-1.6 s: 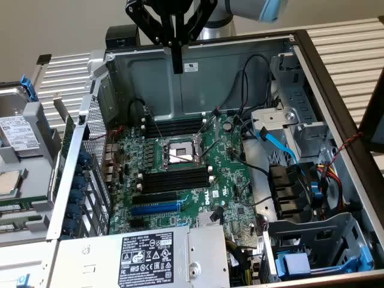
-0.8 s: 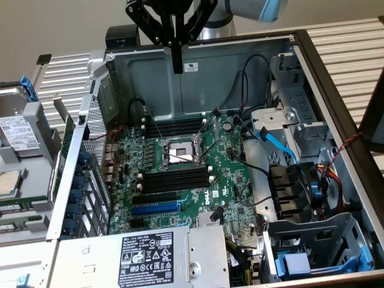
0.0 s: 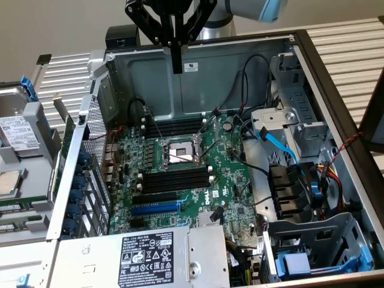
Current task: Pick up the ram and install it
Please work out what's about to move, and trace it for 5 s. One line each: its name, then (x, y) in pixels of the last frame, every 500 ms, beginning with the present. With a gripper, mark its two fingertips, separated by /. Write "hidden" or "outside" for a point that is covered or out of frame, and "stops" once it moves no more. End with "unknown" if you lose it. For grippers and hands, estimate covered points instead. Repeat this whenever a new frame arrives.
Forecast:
black two-finger gripper: (176, 73)/(180, 73) (162, 75)/(167, 75) (149, 78)/(153, 77) (136, 80)/(140, 79) (121, 83)/(125, 82) (106, 86)/(110, 85) (91, 89)/(95, 89) (76, 93)/(80, 92) (61, 97)/(65, 96) (46, 102)/(50, 101) (31, 107)/(36, 106)

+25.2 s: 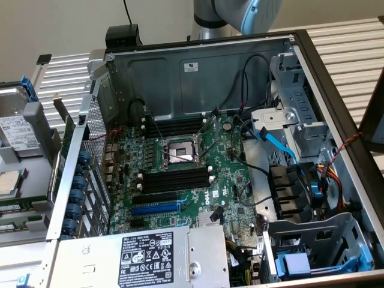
black two-finger gripper: outside outside (0, 197)/(1, 176) (0, 203)/(3, 182) (1, 209)/(6, 188) (2, 214)/(8, 193) (5, 218)/(11, 197) (8, 223)/(14, 201) (11, 225)/(17, 204) (14, 228)/(19, 206) (16, 229)/(21, 208)

